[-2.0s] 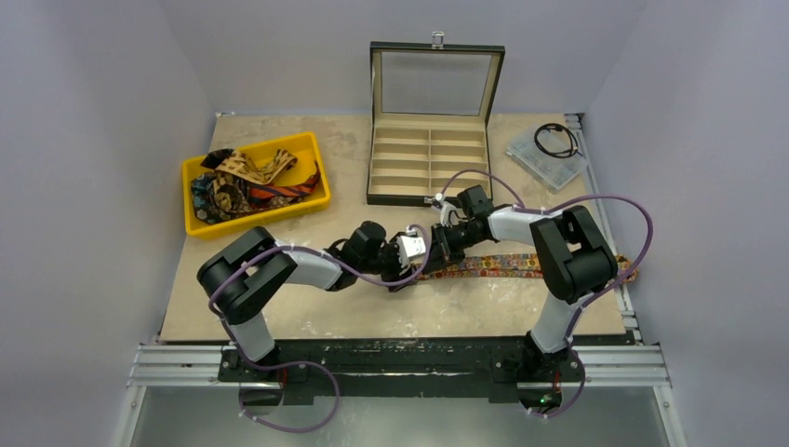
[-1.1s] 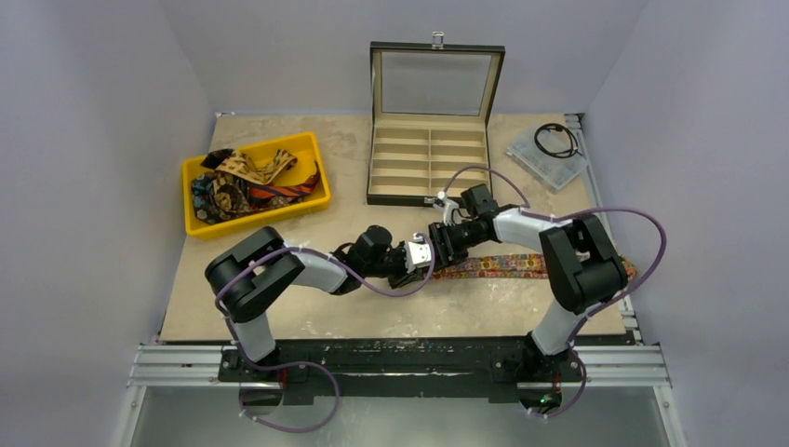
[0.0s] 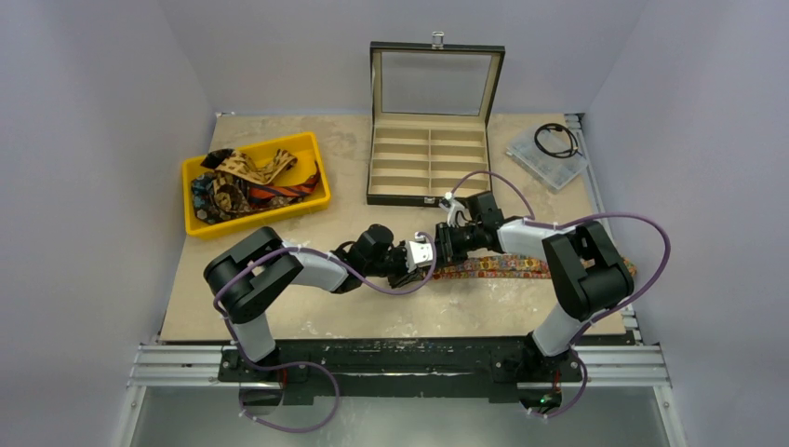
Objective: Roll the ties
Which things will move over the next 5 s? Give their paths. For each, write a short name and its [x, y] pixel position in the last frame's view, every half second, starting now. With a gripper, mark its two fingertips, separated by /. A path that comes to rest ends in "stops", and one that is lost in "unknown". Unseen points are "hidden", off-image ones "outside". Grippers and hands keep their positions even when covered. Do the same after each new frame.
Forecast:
robot's right gripper: [423, 268]/[424, 268] [427, 270]/[427, 270] [427, 269]/[427, 269] [425, 263]/[431, 262] [423, 260]/[429, 260] [423, 265]/[423, 265] [427, 265]/[427, 265] [430, 266]/[430, 266] [433, 259]/[440, 259] [426, 262]/[433, 263] [428, 263]/[428, 263]

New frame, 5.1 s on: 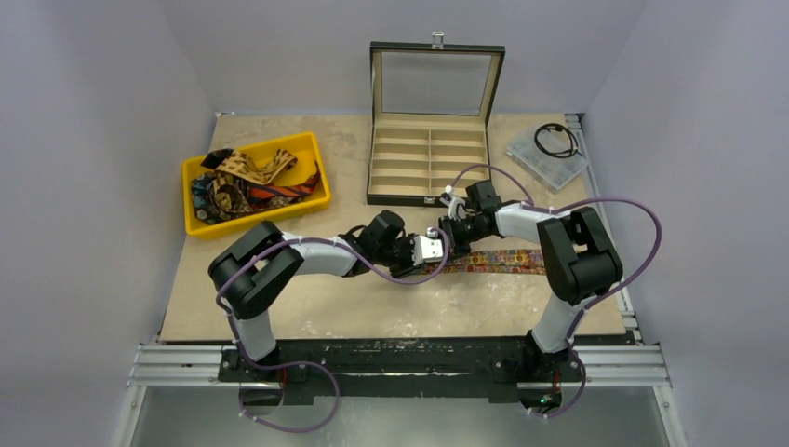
robot's left gripper: [419, 263]/[420, 271] [419, 263]/[421, 271] [414, 257]/[418, 274] [420, 257]/[424, 274] [428, 263]/[431, 272] [430, 261]/[436, 276] [417, 263]/[425, 284] [420, 262]/[424, 277] [416, 262]/[417, 270] [416, 262]/[417, 270] [399, 257]/[404, 276]

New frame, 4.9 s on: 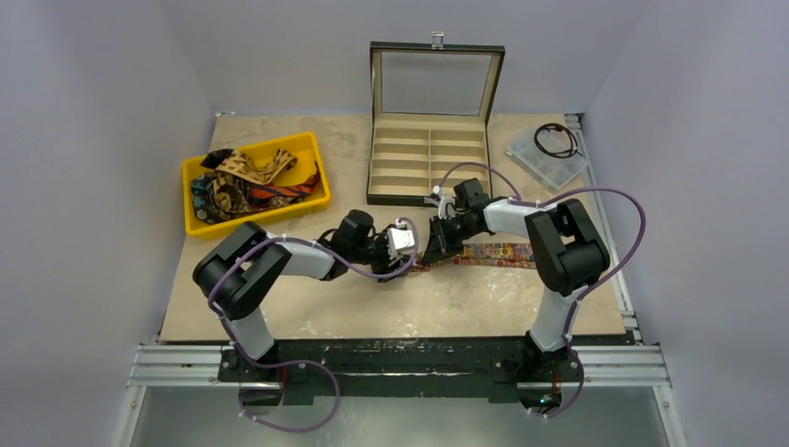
robot's left gripper: [403, 255]/[407, 273] [411, 254]/[415, 270] [419, 260]/[422, 269] [426, 254]/[430, 267] [425, 256]/[427, 265] [418, 258]/[420, 266] [418, 258]/[419, 267] [418, 258]/[419, 267] [413, 257]/[417, 275] [415, 252]/[420, 273] [422, 256]/[424, 268]

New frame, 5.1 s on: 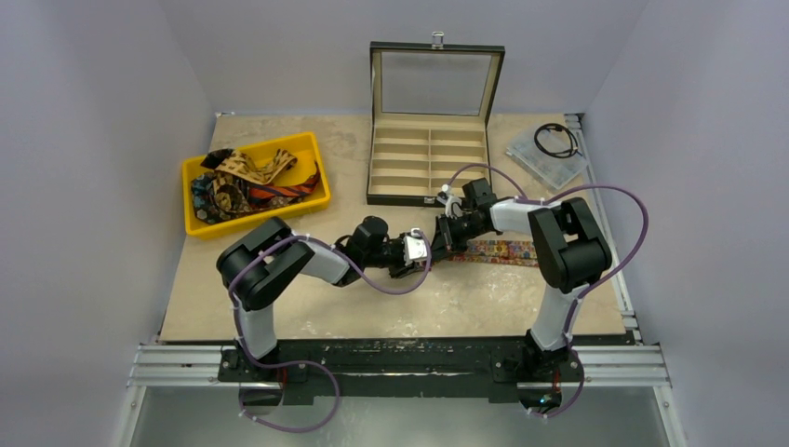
robot's left gripper: [422, 257]/[424, 268] [419, 265]/[420, 274] [413, 263]/[415, 272] [410, 257]/[412, 265] [412, 257]/[413, 266] [412, 257]/[414, 266] [411, 255]/[414, 273] [406, 251]/[413, 273] [413, 254]/[418, 273] [416, 257]/[419, 267] [404, 258]/[406, 267]

